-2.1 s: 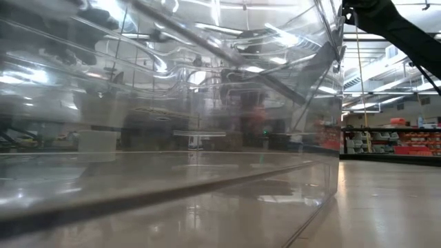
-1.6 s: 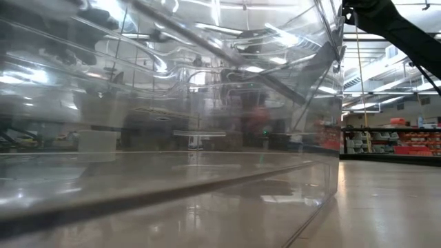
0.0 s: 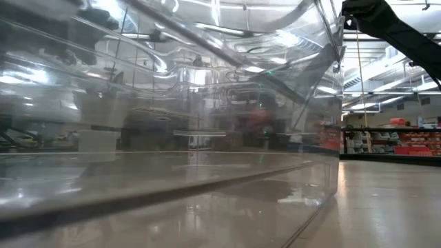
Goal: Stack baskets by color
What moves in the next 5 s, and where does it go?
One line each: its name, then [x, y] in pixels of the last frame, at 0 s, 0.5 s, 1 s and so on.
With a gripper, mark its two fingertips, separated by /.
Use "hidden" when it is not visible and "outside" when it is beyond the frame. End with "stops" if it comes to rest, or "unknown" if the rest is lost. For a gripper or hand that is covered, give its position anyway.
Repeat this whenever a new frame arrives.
robot's right gripper: [261, 151]/[262, 151] [269, 131]/[269, 131] [271, 100]/[271, 100] [267, 114]/[267, 114] [268, 114]/[268, 114] [275, 116]/[276, 116] [282, 125]/[282, 126] [286, 135]/[291, 136] [281, 116]/[292, 120] [272, 90]/[277, 95] [271, 76]/[272, 80]

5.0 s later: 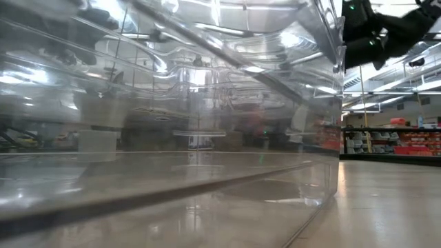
robot's right gripper: [271, 76]/[272, 80] [292, 85]/[292, 87] [302, 80]/[302, 81] stops

